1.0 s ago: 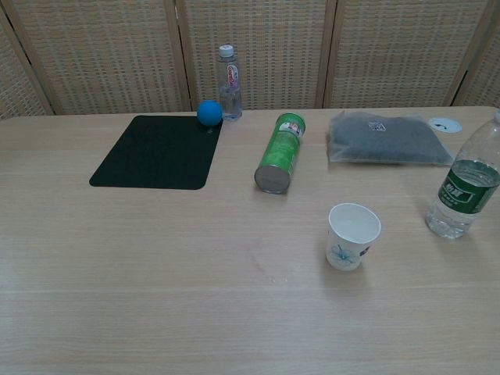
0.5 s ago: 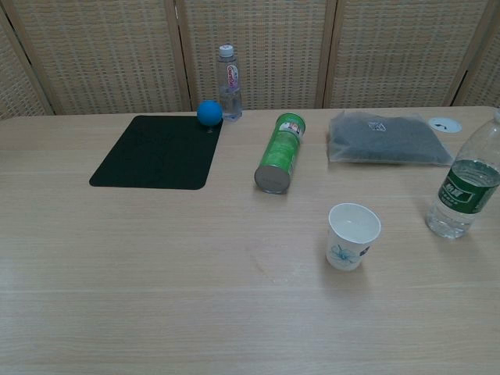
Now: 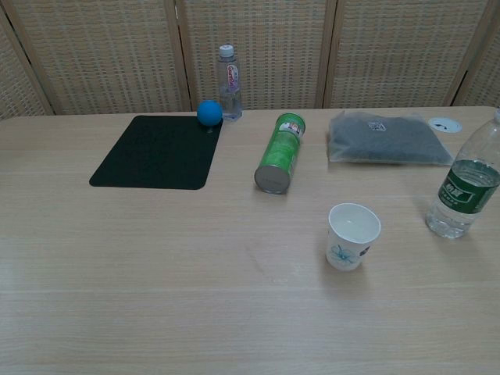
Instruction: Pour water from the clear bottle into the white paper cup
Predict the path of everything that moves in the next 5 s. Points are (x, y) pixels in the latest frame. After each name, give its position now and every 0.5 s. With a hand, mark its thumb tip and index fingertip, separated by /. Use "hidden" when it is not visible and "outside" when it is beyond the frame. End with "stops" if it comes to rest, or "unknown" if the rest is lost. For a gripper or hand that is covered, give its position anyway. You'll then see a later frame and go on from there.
clear water bottle with green label: (471, 179) (471, 179) (471, 179) (469, 176) (467, 166) (470, 155) (468, 162) (457, 170) (447, 175) (438, 181) (429, 185)
five-fingered robot hand: outside outside (477, 203)/(471, 146) (446, 199)/(440, 152) (438, 186)/(432, 160) (444, 175)/(437, 150) (452, 190)/(435, 145) (452, 198)/(428, 148) (451, 200)/(424, 153) (444, 204)/(416, 158) (438, 207)/(408, 161)

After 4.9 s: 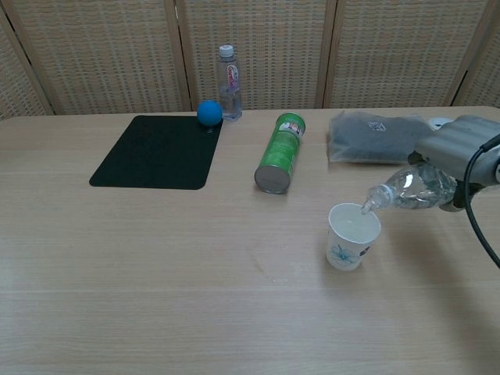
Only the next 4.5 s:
clear water bottle with green label: (430, 184) (427, 183) (431, 170) (431, 145) (432, 144) (436, 150) (437, 160) (437, 166) stops
five-fingered robot hand: (439, 206)/(409, 161) (434, 206)/(406, 160) (426, 198)/(407, 148) (405, 173)/(403, 136) (401, 166)/(401, 148) (403, 170)/(405, 152) (405, 177)/(407, 159) (405, 184)/(402, 140) (427, 187)/(431, 124) (473, 198)/(477, 124)

